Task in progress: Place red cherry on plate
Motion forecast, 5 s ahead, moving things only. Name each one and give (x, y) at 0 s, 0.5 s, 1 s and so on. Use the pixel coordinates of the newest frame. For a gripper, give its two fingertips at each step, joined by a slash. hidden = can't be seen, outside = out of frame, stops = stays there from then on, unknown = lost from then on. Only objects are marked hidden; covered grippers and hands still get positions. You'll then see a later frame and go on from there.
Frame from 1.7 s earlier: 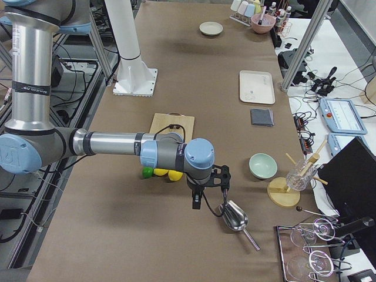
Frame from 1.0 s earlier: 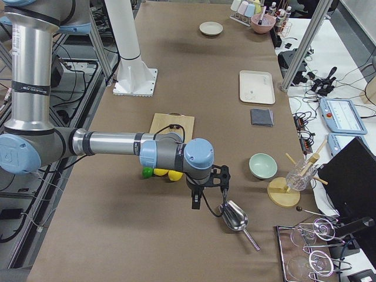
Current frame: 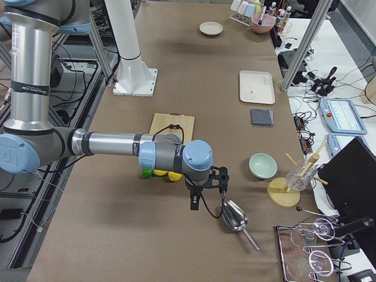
round cream plate: (211, 28) (211, 28) (211, 28) (211, 28) (211, 28) (211, 28) (211, 28) (212, 28) (215, 26) (219, 24) (219, 31)
robot's left gripper: outside outside outside outside outside/(215, 3) (214, 9)/(211, 14) (211, 16)/(208, 20) (209, 21)/(206, 25) (207, 24)/(206, 25) (214, 21)/(214, 21) (225, 14)/(225, 14)
robot's right gripper: (196, 183)/(195, 205) (197, 183)/(196, 205) (197, 183)/(195, 205) (197, 183)/(195, 205) (198, 182)/(196, 204) (200, 181)/(198, 202) (201, 180)/(199, 201) (202, 179)/(200, 201) (202, 179)/(201, 201) stops

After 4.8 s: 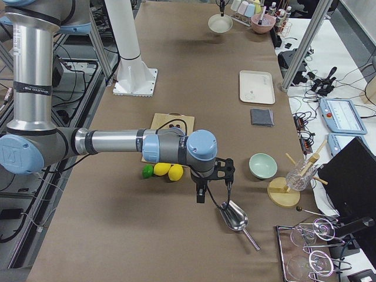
round cream plate: (220, 23) (219, 38) (217, 52) (215, 66) (211, 75) (207, 83) stops
robot's left gripper: (221, 16)/(220, 16) (229, 14)/(229, 15) (225, 36)/(225, 36) (211, 62)/(211, 62) (205, 75)/(205, 75) (205, 70)/(206, 72) (217, 52)/(219, 55) (228, 38)/(228, 43) stops
robot's right gripper: (203, 177)/(201, 198) (202, 176)/(201, 198) (203, 175)/(201, 197) (203, 173)/(202, 195) (203, 169)/(202, 190) (207, 152)/(205, 173) (206, 128)/(204, 146) (197, 119)/(194, 134) (184, 114)/(180, 127) (179, 116)/(176, 129) (182, 119)/(180, 130)

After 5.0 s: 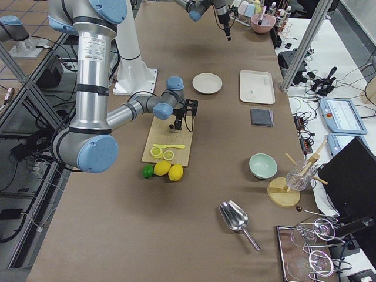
pair of dark red cherries: (175, 126) (175, 126) (175, 126) (175, 125) (179, 116) (185, 107) (192, 97) (200, 88) (204, 83) (204, 83) hidden
robot's left gripper: (228, 35)/(229, 41) (228, 35)/(229, 41) (229, 35)/(229, 41) (229, 35)/(229, 41) (229, 35)/(229, 41) (229, 34)/(229, 40) (229, 32)/(230, 38) (230, 31)/(231, 37) (230, 31)/(231, 37) (229, 29)/(230, 35) (232, 11)/(232, 17)
robot's right gripper: (182, 119)/(180, 130) (182, 120)/(180, 131) (180, 122)/(177, 133) (178, 125)/(177, 130) (180, 121)/(180, 124) (192, 100)/(191, 103) (208, 82)/(207, 85) (208, 83)/(208, 86) (207, 80)/(206, 86) (210, 71)/(209, 82) (219, 95)/(220, 107)

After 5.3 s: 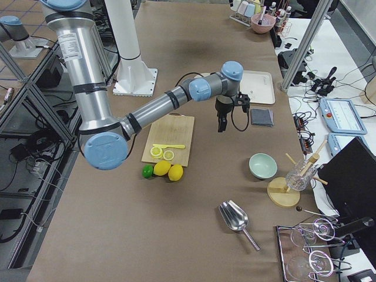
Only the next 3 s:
robot's left gripper: outside/(230, 6) outside/(221, 2) outside/(218, 1) outside stops
robot's right gripper: (219, 121)/(220, 135) (208, 169)/(209, 188) (197, 193)/(195, 216) stops

